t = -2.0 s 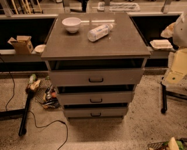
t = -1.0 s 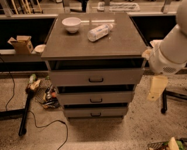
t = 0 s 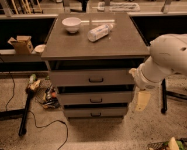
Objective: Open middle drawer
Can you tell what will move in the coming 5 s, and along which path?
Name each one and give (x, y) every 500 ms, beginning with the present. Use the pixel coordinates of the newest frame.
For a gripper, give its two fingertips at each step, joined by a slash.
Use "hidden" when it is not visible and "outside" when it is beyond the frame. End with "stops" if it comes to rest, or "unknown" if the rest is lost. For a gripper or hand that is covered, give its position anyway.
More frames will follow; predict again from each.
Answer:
robot gripper: (129, 71)/(137, 110) (124, 85)/(134, 121) (119, 93)/(128, 126) (117, 94)/(126, 124) (115, 95)/(125, 123) (114, 95)/(123, 121) (115, 93)/(123, 118) (117, 89)/(124, 114) (115, 87)/(122, 112) (113, 88)/(119, 113) (112, 90)/(117, 114)

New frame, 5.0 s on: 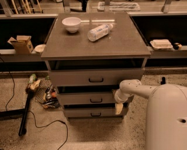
gray drawer with black handle: (96, 97) (96, 97) (96, 98) (96, 98) (96, 99) (96, 101) (96, 101) stops
robot gripper: (112, 90)/(117, 114) (112, 90)/(115, 111) (112, 91)/(114, 105) (112, 92)/(114, 104) (112, 93)/(114, 103) (113, 95)/(114, 107) (113, 96)/(115, 110) (114, 96)/(116, 113) (114, 96)/(117, 117) (114, 97)/(118, 119) (115, 100)/(118, 118)

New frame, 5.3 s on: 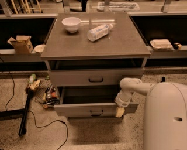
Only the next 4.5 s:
gray drawer with black handle: (96, 103) (97, 105) (97, 106) (97, 106) (97, 107) (96, 107) (97, 108) (97, 108) stops
robot gripper: (115, 102)/(117, 117) (115, 108)/(118, 118) (116, 110)/(118, 118) (116, 110)/(118, 119) (117, 111)/(118, 120) (117, 112)/(118, 121) (117, 112)/(118, 122) (117, 113)/(120, 126) (118, 114)/(121, 130) (119, 104)/(124, 128)

